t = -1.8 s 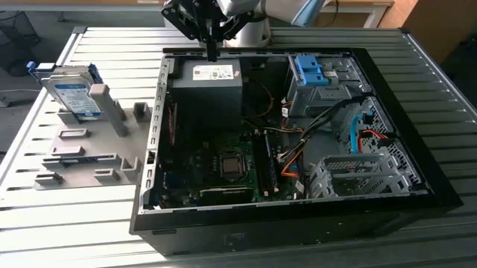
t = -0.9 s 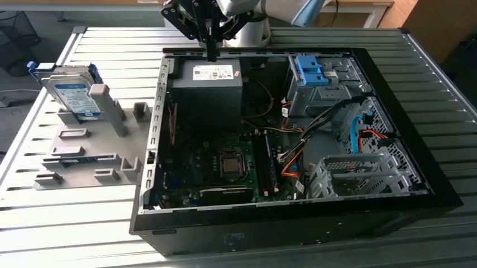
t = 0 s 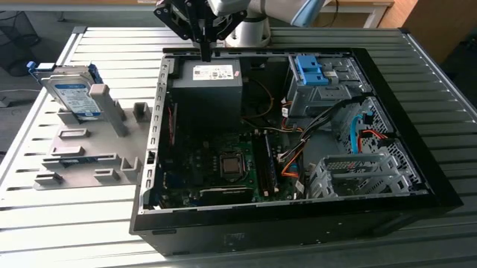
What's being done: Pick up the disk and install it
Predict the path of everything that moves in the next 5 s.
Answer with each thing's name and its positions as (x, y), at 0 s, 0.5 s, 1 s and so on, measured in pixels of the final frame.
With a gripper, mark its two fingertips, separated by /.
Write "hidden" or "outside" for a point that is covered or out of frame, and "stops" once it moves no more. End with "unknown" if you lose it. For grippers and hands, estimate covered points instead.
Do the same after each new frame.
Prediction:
gripper: (209, 60)/(208, 60) (203, 60)/(203, 60) (193, 60)/(192, 60) (180, 60)/(179, 60) (175, 60)/(175, 60) (175, 60)/(174, 60) (174, 60)/(173, 60) (170, 60)/(169, 60) (166, 60)/(166, 60) (164, 61)/(163, 61) (161, 61)/(161, 61)

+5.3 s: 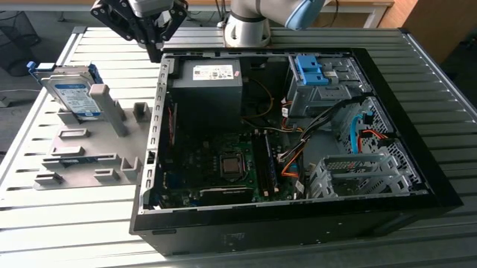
gripper: (159, 61)/(159, 61) (157, 61)/(157, 61) (154, 61)/(154, 61) (151, 60)/(151, 60) (146, 59)/(146, 59) (138, 59)/(138, 59) (132, 58)/(132, 58) (128, 56)/(127, 56) stops

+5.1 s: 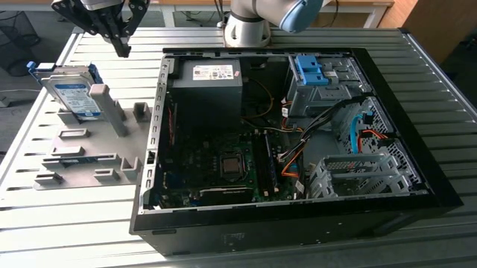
gripper: (127, 55)/(127, 55) (126, 54)/(126, 54) (126, 54)/(125, 54) (125, 54)/(125, 54) (125, 54)/(124, 54) (121, 54)/(120, 54) (115, 54)/(114, 54) (108, 54)/(108, 54) (104, 53)/(103, 53) (100, 50)/(100, 50) (99, 50)/(99, 50)

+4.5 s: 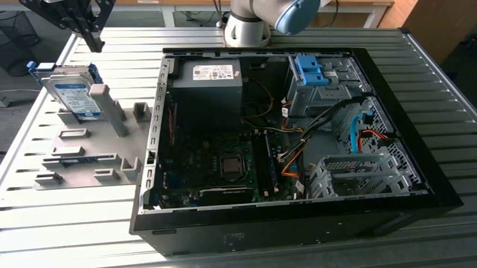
gripper: (100, 50)/(100, 50) (99, 50)/(99, 50) (99, 50)/(99, 50) (91, 50)/(91, 50) (78, 50)/(77, 50) (65, 51)/(65, 51) (53, 52)/(52, 52) (41, 52)/(40, 52) (38, 52)/(37, 52) stops

